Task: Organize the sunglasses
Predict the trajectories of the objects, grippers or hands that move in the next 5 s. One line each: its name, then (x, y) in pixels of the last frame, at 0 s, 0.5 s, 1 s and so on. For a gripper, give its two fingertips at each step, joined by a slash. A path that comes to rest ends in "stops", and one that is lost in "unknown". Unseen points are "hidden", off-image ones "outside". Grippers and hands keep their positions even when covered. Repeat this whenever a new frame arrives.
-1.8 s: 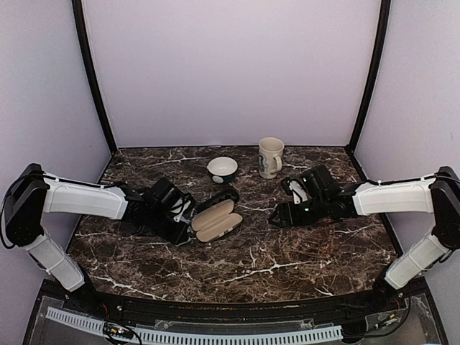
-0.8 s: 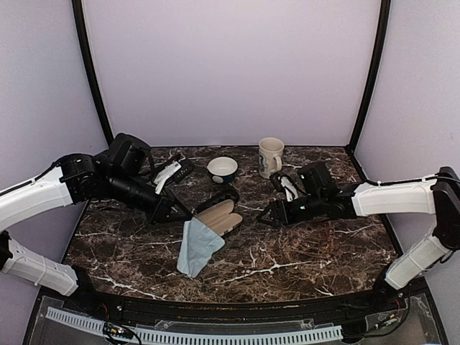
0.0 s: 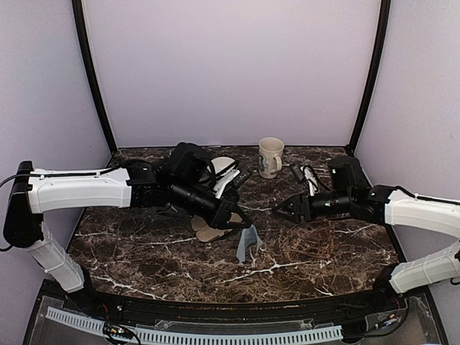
light blue cleaning cloth: (249, 241) (243, 252) (254, 254) (252, 248) (250, 245) (249, 244) (247, 242) (246, 242) (252, 239) (251, 244) (252, 254)
robot's left gripper: (249, 224)/(250, 225) (245, 227)/(246, 228) (260, 237)/(260, 237) (255, 222)/(255, 222) (255, 227)/(256, 227) (257, 223)/(258, 222) (253, 219)/(253, 219) (248, 222)/(249, 222) (243, 224)/(244, 224) (241, 230)/(241, 230) (230, 244)/(231, 244)
robot's right gripper: (273, 211)/(283, 207) (271, 223)/(279, 218) (273, 233)/(282, 227) (266, 247)/(277, 240) (259, 255)/(272, 248) (250, 258)/(264, 252) (237, 258)/(251, 251) (247, 252)/(253, 249) (266, 242)/(266, 241) (267, 244)/(267, 243) (273, 254)/(273, 254)

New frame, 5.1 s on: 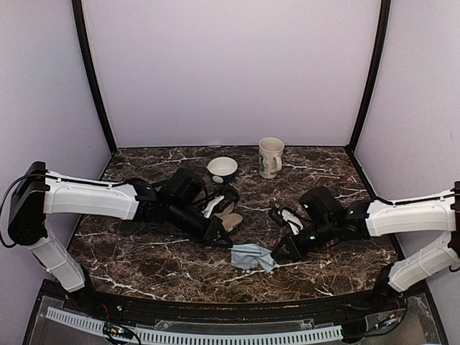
light blue cleaning cloth: (252, 257) (252, 252) (252, 250) stops
robot's left gripper: (231, 245)/(231, 245) (243, 234)/(243, 234) (243, 227)/(244, 227) (238, 229)/(239, 229) (238, 229)/(239, 229) (238, 229)/(239, 229) (232, 227)/(240, 231) (230, 244)/(238, 253) (242, 253)/(248, 264) (243, 255)/(248, 267) (241, 258)/(244, 266)
robot's right gripper: (273, 255)/(273, 255) (270, 242)/(272, 241) (269, 234)/(276, 231) (263, 256)/(271, 251) (265, 263)/(271, 258) (268, 263)/(270, 261) (270, 258)/(270, 258) (273, 242)/(274, 242) stops

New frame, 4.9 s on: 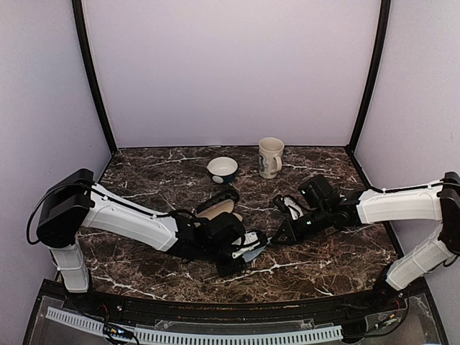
light blue cleaning cloth: (251, 247) (251, 247) (257, 252) (263, 258) (262, 260) (258, 260) (255, 259) (254, 255) (253, 254) (254, 256) (256, 258)
robot's left gripper: (241, 256)/(245, 267) (242, 261)/(242, 263) (244, 251)/(244, 252) (243, 257)/(243, 258) (241, 264)/(241, 265) (237, 249)/(237, 250) (233, 245)/(234, 246) (233, 240)/(234, 241) (233, 237)/(233, 237) (234, 246)/(235, 247) (237, 257)/(238, 258)
robot's right gripper: (273, 241)/(273, 241) (273, 242)/(273, 242) (275, 240)/(275, 239) (283, 246)/(283, 246) (285, 255)/(286, 255) (279, 256)/(279, 256) (273, 240)/(274, 240) (269, 235)/(270, 235) (269, 238)/(269, 237) (270, 237)/(271, 237) (275, 246)/(276, 246)

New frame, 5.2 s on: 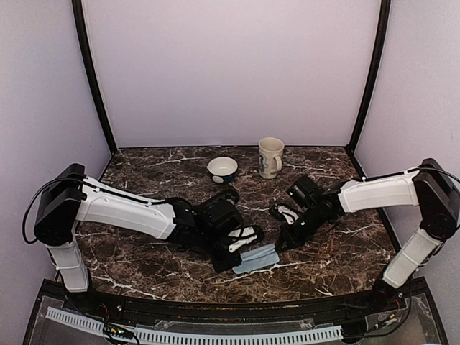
robot's left gripper: (239, 263)/(239, 264) (238, 268)/(238, 269) (236, 269)/(238, 273) (235, 270)/(237, 276) (231, 269)/(234, 278) (227, 248)/(234, 259) (228, 252)/(236, 261) (230, 255)/(236, 262) (231, 257)/(236, 261) stops
robot's right gripper: (277, 249)/(278, 249) (278, 253)/(279, 253) (277, 255)/(279, 255) (277, 260)/(280, 259) (279, 260)/(284, 259) (269, 247)/(277, 245) (268, 248)/(275, 246) (270, 243)/(277, 241) (268, 244)/(274, 242) stops

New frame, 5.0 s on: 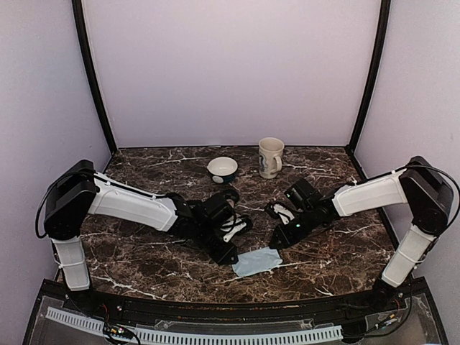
light blue cleaning cloth: (257, 262) (257, 262) (257, 262) (257, 261) (254, 258) (244, 243) (230, 230) (224, 227) (221, 226) stops
robot's left gripper: (233, 258)/(236, 262) (235, 260)/(237, 262) (234, 258)/(237, 261) (234, 258)/(235, 259) (231, 256)/(232, 256) (224, 248)/(225, 248) (212, 236)/(212, 236) (203, 231)/(203, 232) (200, 228)/(201, 229) stops
robot's right gripper: (270, 247)/(273, 245) (272, 247)/(273, 246) (272, 247)/(273, 247) (273, 247)/(273, 247) (270, 243)/(270, 243) (255, 225)/(255, 225) (242, 211)/(242, 211) (236, 208)/(237, 208) (235, 208)/(235, 208) (233, 207)/(233, 207) (231, 209)/(231, 209)

